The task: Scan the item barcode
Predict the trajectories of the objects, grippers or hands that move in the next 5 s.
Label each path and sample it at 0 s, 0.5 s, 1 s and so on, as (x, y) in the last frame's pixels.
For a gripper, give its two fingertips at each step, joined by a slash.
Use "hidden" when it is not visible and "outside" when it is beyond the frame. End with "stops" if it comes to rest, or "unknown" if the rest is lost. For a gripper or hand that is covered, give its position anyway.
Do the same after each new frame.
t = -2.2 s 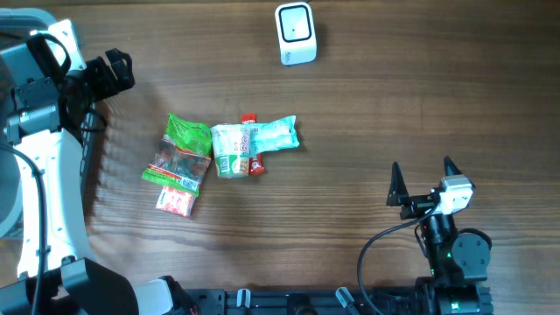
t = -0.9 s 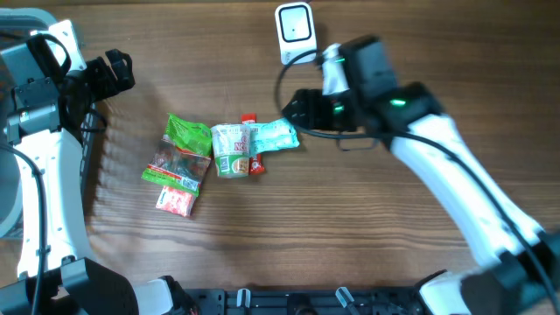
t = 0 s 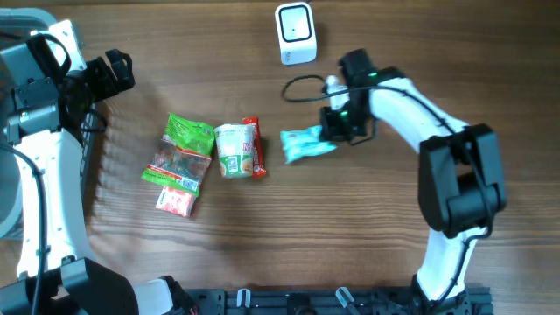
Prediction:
light blue packet: (309, 144) (317, 142) (316, 143) (316, 144) (315, 144) (318, 137) (328, 127) (337, 122) (337, 105) (345, 54) (318, 27)
robot's right gripper: (322, 139)/(324, 139) (318, 115)/(325, 115) (294, 160)/(303, 161) (321, 134)/(347, 139) (320, 147)/(327, 149) (311, 148)/(327, 154) (339, 121)/(340, 121) (359, 137)/(360, 137) (329, 139)/(331, 139) (357, 62)/(359, 62) (304, 14)/(306, 13)

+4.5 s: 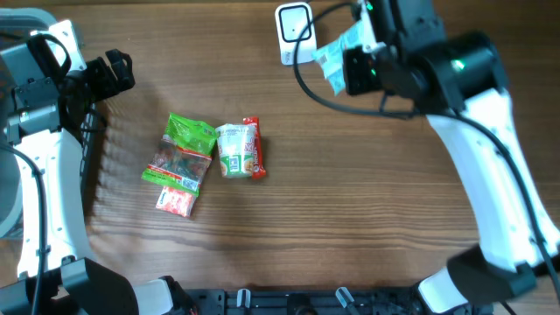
light blue packet: (345, 54) (318, 27) (321, 17) (370, 32) (424, 109) (435, 128) stops
robot's right gripper: (357, 62)/(359, 62) (304, 14)/(306, 13) (310, 13)/(311, 12) (350, 16)/(352, 15) (441, 128)/(453, 132) (423, 84)/(456, 102) (254, 147)/(286, 140) (242, 157)/(280, 147) (263, 147)/(302, 141) (259, 166)/(294, 162) (225, 173)/(254, 164)

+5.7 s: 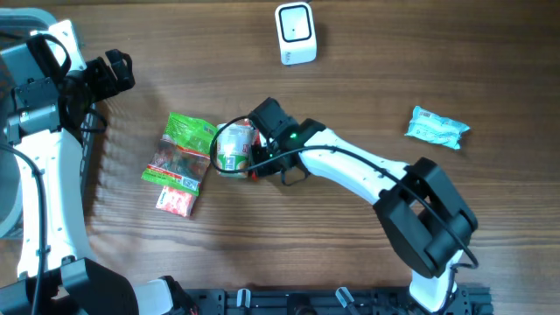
red stick sachet: (255, 147) (261, 151) (322, 151) (358, 94) (317, 18) (282, 31) (247, 54) (329, 12) (350, 8) (326, 17) (343, 10)
robot's right gripper: (254, 165)/(267, 162) (268, 168)/(268, 167) (331, 163)/(331, 163) (366, 122)/(366, 122) (330, 44)/(330, 44) (310, 59)/(310, 59) (283, 81)/(283, 81) (346, 36)/(346, 36) (361, 32)/(362, 32) (349, 38)/(349, 38) (354, 36)/(355, 36)

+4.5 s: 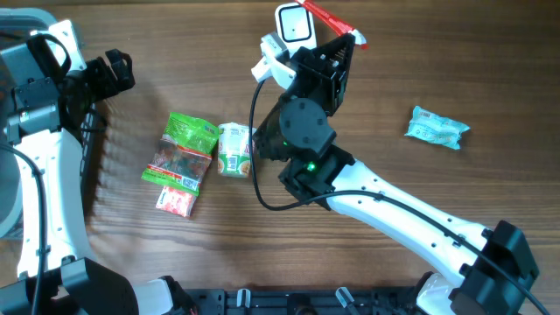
red stick sachet: (326, 17) (343, 10) (299, 28) (294, 33) (319, 42) (302, 50) (296, 17) (309, 26) (367, 81) (396, 135) (388, 161)
robot's right gripper: (349, 38)/(349, 38) (354, 36)/(355, 36) (282, 90)/(282, 90) (343, 41)/(344, 40) (326, 86)/(327, 86) (299, 62)/(300, 62) (292, 37)/(292, 37) (297, 56)/(297, 56) (396, 103)/(397, 103) (397, 159)/(397, 159) (384, 154)/(422, 157)

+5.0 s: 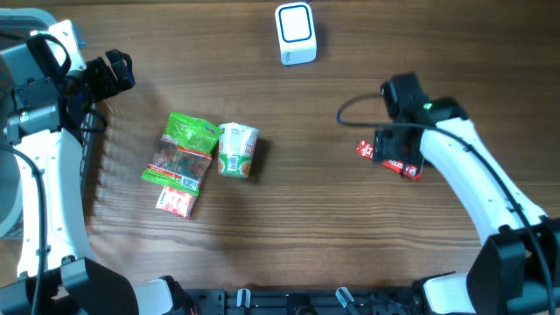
cup of instant noodles: (237, 150) (237, 150) (237, 150) (237, 150) (237, 150) (237, 150) (229, 146) (220, 142) (238, 134) (257, 105) (276, 29)
robot's right gripper: (384, 154)/(422, 157) (227, 148)/(265, 136) (225, 152)/(263, 140) (251, 117)/(282, 118) (244, 144)/(261, 141) (229, 147)/(250, 149) (218, 149)/(243, 150) (211, 133)/(240, 139) (213, 136)/(234, 138) (250, 107)/(275, 91) (267, 50)/(287, 31)

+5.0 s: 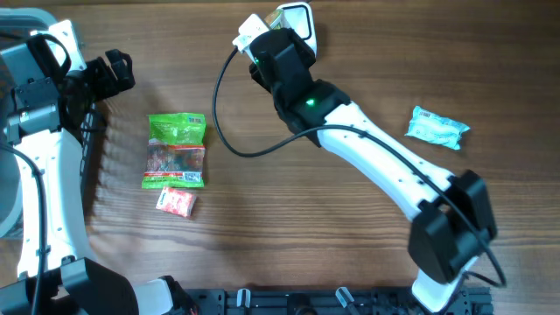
red stick sachet: hidden (388, 161) (388, 161) hidden (424, 174) hidden (424, 174) hidden hidden hidden hidden
cup of instant noodles: (276, 29) (301, 17) hidden (361, 162) (389, 161) (409, 160) stops
green snack bag: (175, 151) (175, 151) (175, 151) (175, 151) (175, 151) (175, 151) (177, 150) (212, 145) (235, 142) stops
robot's right gripper: (267, 50)/(287, 31) (299, 13)/outside (302, 7)/outside (333, 122)/(353, 113) (387, 162)/(427, 159) (309, 80)/(345, 77) (164, 163)/(193, 139) (233, 165)/(269, 146) (230, 107)/(263, 83) (242, 154)/(264, 137) (227, 146)/(256, 126)

